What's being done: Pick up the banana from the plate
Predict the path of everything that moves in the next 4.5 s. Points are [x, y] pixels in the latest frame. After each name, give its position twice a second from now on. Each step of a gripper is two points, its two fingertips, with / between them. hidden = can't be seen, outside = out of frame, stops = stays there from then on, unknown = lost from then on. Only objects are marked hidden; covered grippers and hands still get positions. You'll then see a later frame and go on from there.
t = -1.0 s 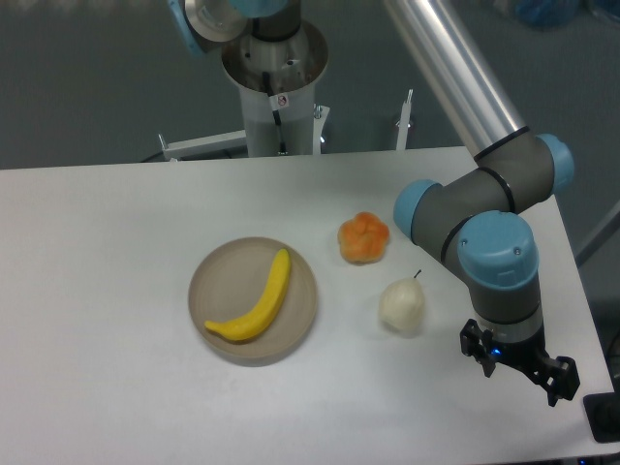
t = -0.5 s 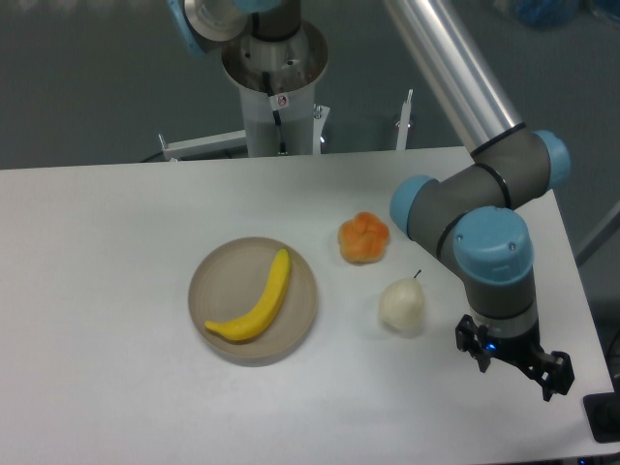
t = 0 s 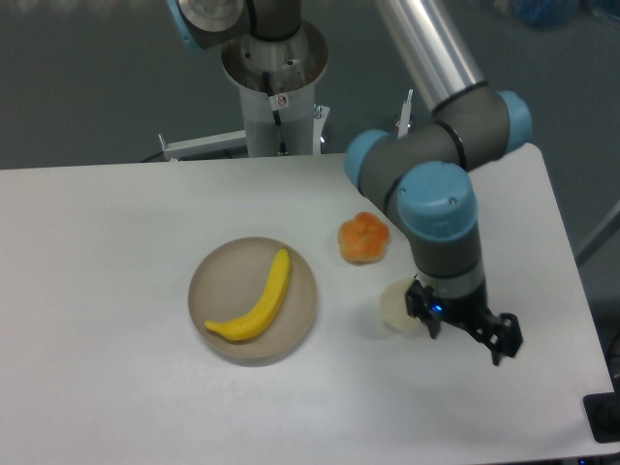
yellow banana: [259, 305] [259, 305] [259, 305] [259, 305] [259, 305] [259, 305] [265, 304] [289, 301] [369, 295] [421, 296]
gripper: [506, 366]/[448, 341] [421, 300]/[366, 278] [338, 308]/[286, 286] [307, 300]/[259, 280] [297, 307]/[251, 290] [288, 307]/[247, 291] [276, 306]/[261, 299] [303, 304]/[286, 297] [391, 301]/[374, 293] [453, 302]/[434, 294]

